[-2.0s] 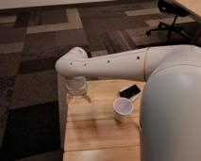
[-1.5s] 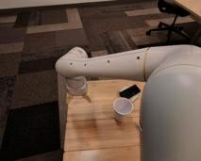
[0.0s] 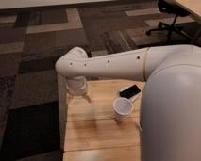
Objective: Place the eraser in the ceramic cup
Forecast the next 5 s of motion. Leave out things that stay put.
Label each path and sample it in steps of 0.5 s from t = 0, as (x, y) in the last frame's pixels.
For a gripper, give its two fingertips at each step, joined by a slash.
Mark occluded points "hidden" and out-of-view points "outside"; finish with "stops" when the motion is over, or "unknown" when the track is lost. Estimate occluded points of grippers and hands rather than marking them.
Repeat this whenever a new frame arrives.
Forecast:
robot's right gripper: (70, 105)/(89, 103) (70, 105)/(89, 103) (70, 105)/(89, 103) (75, 99)/(94, 98) (84, 90)/(102, 90) (98, 86)/(117, 85) (98, 86)/(117, 85) (103, 85)/(121, 84) (115, 86)/(132, 82) (123, 88)/(138, 80) (123, 88)/(138, 80)

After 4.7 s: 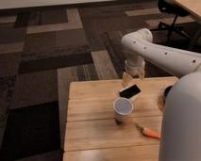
black eraser: (130, 92) (130, 92) (130, 92) (130, 92) (130, 92) (130, 92) (130, 92) (129, 91) (118, 90) (114, 85) (118, 80)
robot's right gripper: (123, 88)/(138, 80) (124, 87)/(139, 80) (125, 88)/(139, 82) (127, 89)/(140, 84) (127, 91)/(139, 86) (126, 93)/(137, 89) (131, 90)/(132, 89) (129, 86)/(130, 85) (116, 84)/(117, 83) (112, 77)/(113, 76) (114, 71)/(114, 70)

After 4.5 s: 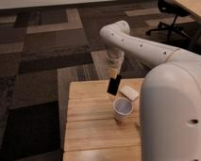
black eraser: (114, 85) (118, 80) (122, 76) (124, 83) (123, 83) (122, 86) (126, 94) (126, 98) (126, 100) (124, 103) (122, 104)
robot's right gripper: (112, 77)/(113, 76) (114, 71)/(114, 70) (120, 70)/(121, 69) (121, 75)/(122, 74) (121, 75)/(122, 74) (121, 79)/(122, 77) (124, 87)/(125, 85) (124, 91)/(125, 90) (124, 92)/(125, 91) (121, 96)/(121, 94) (119, 97)/(119, 96)

